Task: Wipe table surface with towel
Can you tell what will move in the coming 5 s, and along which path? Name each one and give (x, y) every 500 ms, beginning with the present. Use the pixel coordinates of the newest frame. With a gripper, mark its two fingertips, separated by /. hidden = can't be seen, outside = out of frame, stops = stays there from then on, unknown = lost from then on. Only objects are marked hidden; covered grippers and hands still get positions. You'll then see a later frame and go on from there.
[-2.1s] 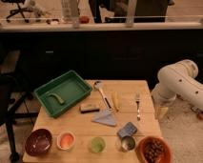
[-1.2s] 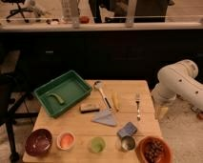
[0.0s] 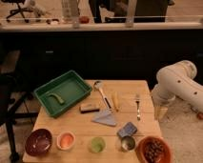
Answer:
light blue towel: (105, 118) (105, 118) (105, 118) (105, 118) (105, 118) (105, 118) (105, 118) (105, 119) (104, 120) (100, 121) (98, 125)
robot's right gripper: (156, 119)/(149, 96) (135, 120)/(127, 98) (123, 120)/(116, 99) (121, 122)/(114, 100) (120, 124)/(114, 102) (112, 128)/(105, 107) (107, 125)/(100, 106) (107, 127)/(101, 108) (105, 125)/(101, 115) (101, 120)/(100, 119) (96, 125)/(95, 124)

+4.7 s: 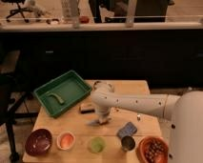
light blue towel: (99, 122) (97, 127) (102, 122) (97, 120) (99, 123) (105, 125) (106, 122) (98, 124) (99, 125) (102, 124) (95, 124)
robot's right gripper: (99, 121)/(99, 120) (96, 126)/(95, 125) (103, 121)/(102, 120) (99, 118)/(99, 117) (93, 122)/(93, 121) (106, 125)/(105, 123) (109, 121)/(109, 120) (97, 122)/(96, 121) (99, 126)/(98, 125) (104, 120)/(104, 119) (96, 119)/(95, 118)

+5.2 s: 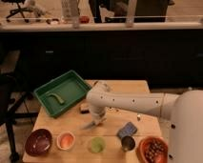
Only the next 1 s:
light blue towel: (93, 124) (99, 129) (98, 122)
robot's right gripper: (94, 122)/(93, 121) (99, 128)/(98, 127) (99, 121)/(98, 120)

